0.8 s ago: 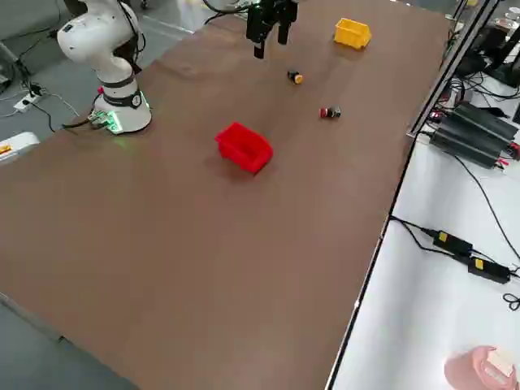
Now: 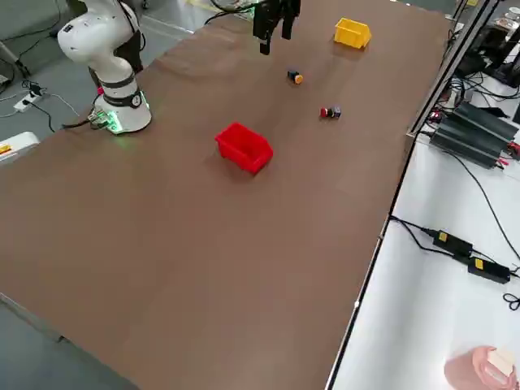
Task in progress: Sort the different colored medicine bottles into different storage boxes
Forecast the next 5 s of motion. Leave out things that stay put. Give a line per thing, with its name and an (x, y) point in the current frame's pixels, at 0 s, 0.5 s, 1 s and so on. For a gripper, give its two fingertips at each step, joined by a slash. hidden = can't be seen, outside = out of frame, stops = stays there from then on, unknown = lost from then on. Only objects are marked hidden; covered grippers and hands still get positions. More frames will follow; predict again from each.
red-capped dark bottle: (330, 113) (330, 113) (330, 113) (330, 113) (330, 113) (330, 113) (330, 113) (331, 114) (329, 116) (316, 121) (300, 128)
left gripper: (265, 54)/(287, 38) (290, 65)/(305, 52) (314, 77)/(324, 66) (339, 89)/(342, 80) (338, 99)/(339, 90) (337, 109)/(337, 101) (336, 117)/(335, 109) (334, 118)/(333, 110) (330, 121)/(330, 113) (317, 128)/(319, 120) (300, 136)/(303, 127)
right gripper: outside outside outside outside outside outside (307, 60)/(318, 52) (299, 70)/(308, 63) (292, 79)/(300, 72) (292, 79)/(299, 73) (298, 72)/(303, 67)

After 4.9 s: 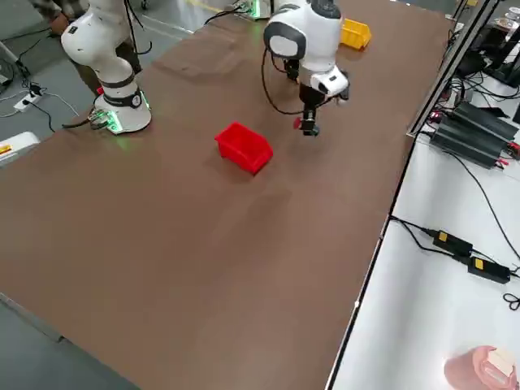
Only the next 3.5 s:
red-capped dark bottle: (306, 126) (274, 137) hidden hidden hidden hidden hidden hidden
yellow-capped dark bottle: (295, 77) (325, 40) hidden hidden hidden hidden hidden hidden
left gripper: (307, 134)/(310, 125) (272, 142)/(276, 135) (256, 146)/(262, 138) (253, 146)/(260, 136) (255, 143)/(264, 130) (264, 136)/(276, 118) (267, 117)/(283, 98) (267, 102)/(284, 83)
right gripper: (292, 80)/(297, 74) (321, 43)/(327, 37) (339, 28)/(344, 23) (348, 28)/(354, 24) (353, 28)/(359, 24) outside outside outside

